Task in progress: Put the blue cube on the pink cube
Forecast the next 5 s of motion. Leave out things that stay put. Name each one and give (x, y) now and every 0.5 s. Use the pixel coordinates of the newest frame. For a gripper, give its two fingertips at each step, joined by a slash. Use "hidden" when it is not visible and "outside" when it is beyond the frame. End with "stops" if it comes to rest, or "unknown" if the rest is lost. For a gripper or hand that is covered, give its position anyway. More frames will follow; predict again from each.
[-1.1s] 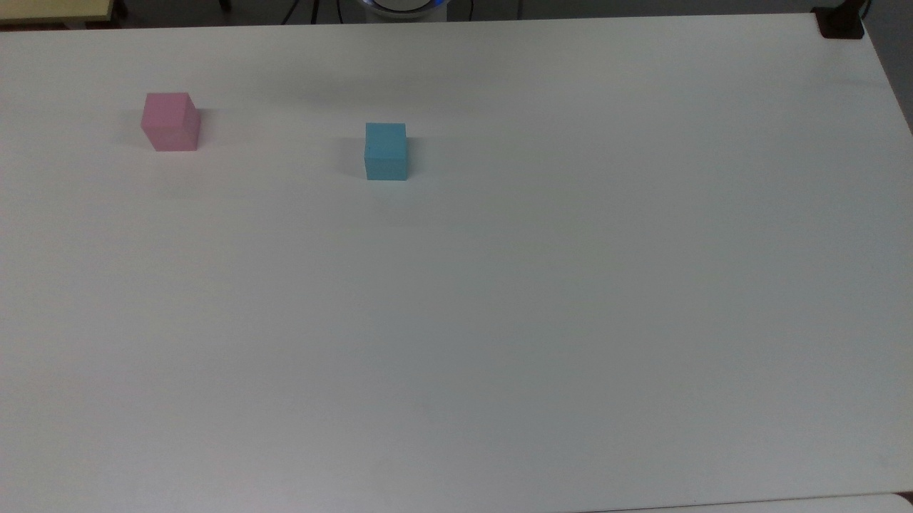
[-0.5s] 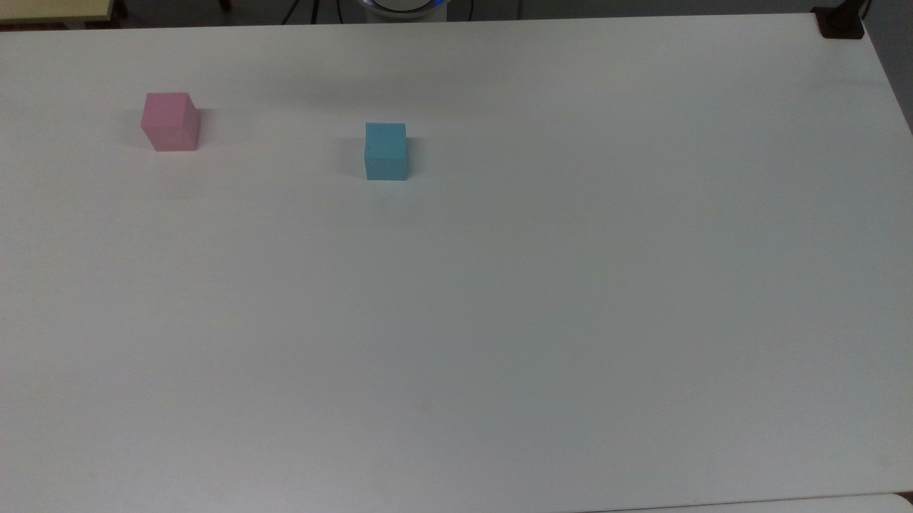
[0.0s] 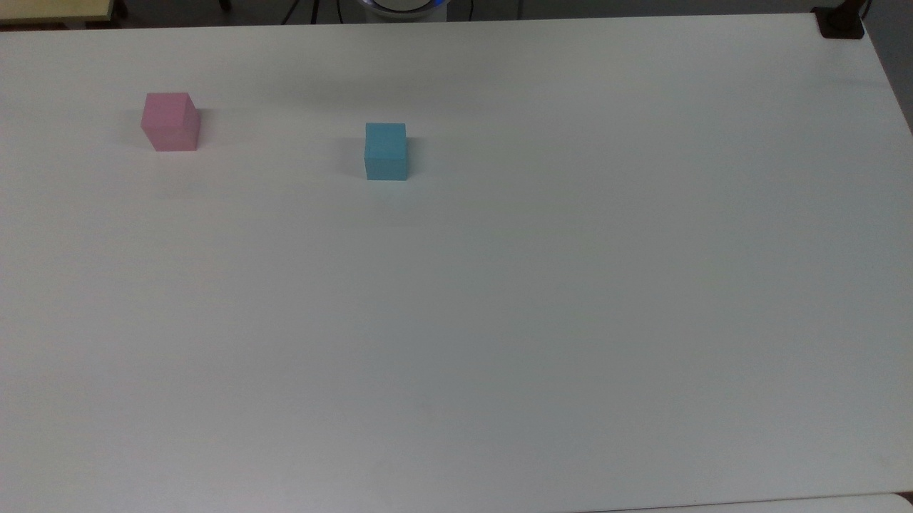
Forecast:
blue cube: (385, 151) (385, 151) (385, 151) (385, 151) (385, 151) (385, 151) (384, 152) (348, 130) (260, 98) (175, 81) (165, 100)
black robot gripper: outside outside (251, 42)/(332, 32) (319, 94)/(391, 89) (346, 135)/(413, 138) (357, 145)/(420, 148) (362, 149)/(410, 152) (327, 126)/(370, 131) (236, 91)/(283, 98) (148, 72)/(196, 81) (136, 92)/(185, 99)

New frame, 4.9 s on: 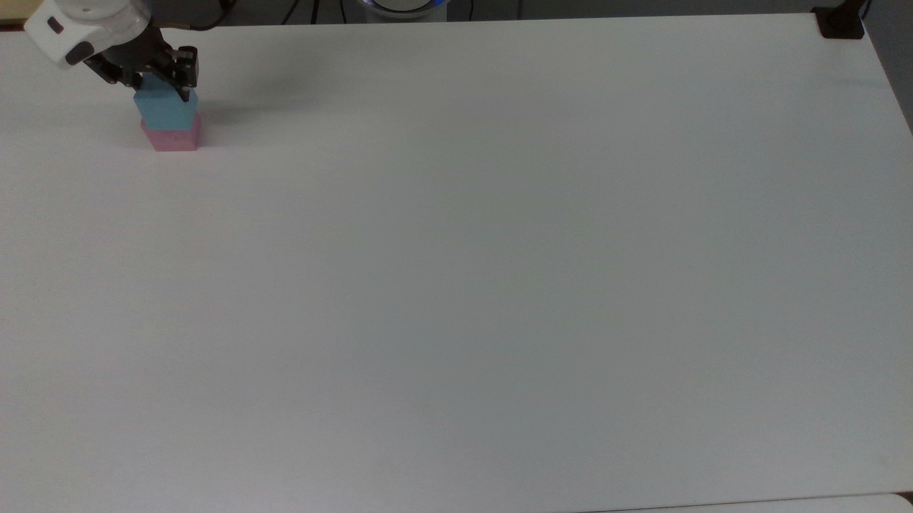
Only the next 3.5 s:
black robot gripper: (138, 91)/(185, 100) (124, 93)/(183, 97) (102, 80)/(168, 89) (102, 50)/(171, 57) (121, 17)/(187, 20) outside outside outside

